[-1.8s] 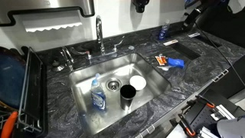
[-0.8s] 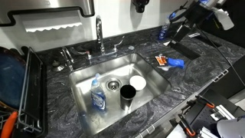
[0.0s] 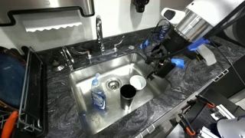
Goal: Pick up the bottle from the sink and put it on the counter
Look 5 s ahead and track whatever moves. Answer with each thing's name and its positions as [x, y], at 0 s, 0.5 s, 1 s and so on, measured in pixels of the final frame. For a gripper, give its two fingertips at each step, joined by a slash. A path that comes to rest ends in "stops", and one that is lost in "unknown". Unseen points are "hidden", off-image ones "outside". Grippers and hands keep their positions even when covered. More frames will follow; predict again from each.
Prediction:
gripper: [146, 63]/[148, 77] [139, 73]/[140, 89] [136, 82]/[135, 99] [127, 83]/[123, 98] [119, 78]/[113, 92] [111, 87]/[102, 102] [109, 85]/[100, 98] [106, 86]/[96, 98] [102, 90]/[96, 97] [97, 94]/[93, 98] [94, 83]/[90, 88]

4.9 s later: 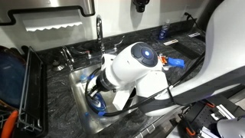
blue dish soap bottle: [93, 95] [103, 82] [114, 68] [126, 62] [139, 60] [149, 53] [159, 47] [166, 44] [170, 42] [170, 41] [164, 40]
gripper: [95, 88]/[91, 92] [97, 71]/[93, 75] [110, 55]/[106, 59] [129, 54]/[125, 56] [146, 58]/[143, 60] [155, 48]/[152, 50] [164, 40]/[160, 42] [171, 37]/[168, 39] [176, 36]/[172, 38] [177, 32]/[174, 34] [169, 33]/[166, 34]

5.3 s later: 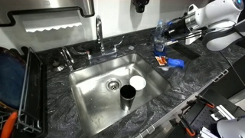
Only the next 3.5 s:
blue dish soap bottle: [160, 40] [158, 38] [155, 38] [151, 40] [147, 42] [144, 43] stops
gripper: [164, 34]/[162, 35] [163, 32]/[160, 33] [158, 30]/[156, 32] [152, 34]/[149, 36] [150, 33]/[149, 34] [151, 28]/[146, 31] [151, 36]/[145, 40] [153, 38]/[148, 43]

